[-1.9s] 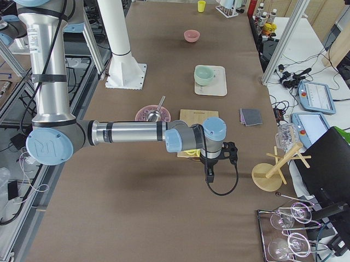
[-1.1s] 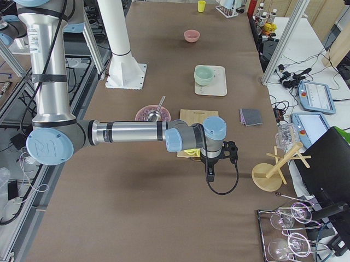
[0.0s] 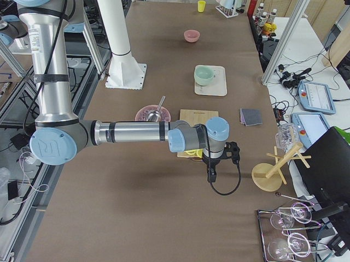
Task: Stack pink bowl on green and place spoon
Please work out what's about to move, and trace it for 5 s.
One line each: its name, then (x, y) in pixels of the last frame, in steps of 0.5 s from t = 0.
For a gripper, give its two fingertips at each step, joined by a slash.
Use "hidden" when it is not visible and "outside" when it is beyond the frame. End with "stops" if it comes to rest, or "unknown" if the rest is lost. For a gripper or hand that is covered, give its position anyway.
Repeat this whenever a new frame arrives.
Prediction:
small pink bowl: (191, 36) (191, 36) (191, 36) (191, 36) (191, 36) (192, 36) (192, 36) (193, 37) (200, 39) (203, 50) (205, 62)
left gripper: outside outside (203, 2)/(203, 1) (201, 11)/(201, 9) (198, 23)/(199, 21) (197, 28)/(197, 26) (195, 31)/(196, 30) (194, 34)/(194, 33) (201, 36)/(201, 35) (203, 47)/(203, 45) (205, 58)/(205, 57)
right gripper: (212, 182)/(212, 178) (213, 178)/(213, 175) (212, 168)/(211, 164) (207, 154)/(207, 150) (203, 140)/(203, 136) (202, 136)/(202, 133) (201, 136)/(201, 132) (201, 135)/(201, 131) (200, 135)/(200, 131) stops

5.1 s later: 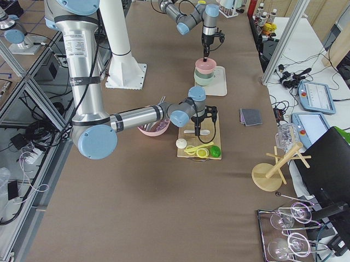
white spoon: (198, 132) (198, 132) (198, 131) (198, 130) (199, 130) (200, 117) (201, 94) (201, 70) (201, 68) (201, 72) (201, 74)
left gripper: (205, 62)/(205, 60) (209, 57)/(208, 55) (213, 52)/(210, 49) (217, 47)/(213, 43) (218, 43)/(214, 40) (217, 37)/(214, 34) (214, 28)/(212, 25) (211, 20)/(210, 17) (210, 18)/(210, 15) (210, 18)/(210, 15) (208, 15)/(208, 13)
right gripper: (197, 136)/(197, 132) (197, 135)/(197, 132) (197, 134)/(197, 131) (197, 134)/(197, 130) (198, 133)/(198, 130) (199, 119)/(199, 117) (199, 95)/(199, 93) (200, 72)/(200, 69) (201, 70)/(201, 67) (202, 75)/(203, 72) (213, 102)/(213, 98)

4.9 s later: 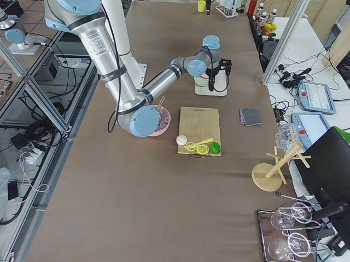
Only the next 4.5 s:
right gripper: (211, 91)/(211, 88) (219, 131)/(218, 128) (227, 170)/(224, 167) (227, 174)/(224, 171) (224, 177)/(222, 174) (222, 179)/(219, 175) (219, 180)/(217, 177) (215, 182)/(213, 178) (209, 183)/(208, 179) (203, 184)/(202, 180)

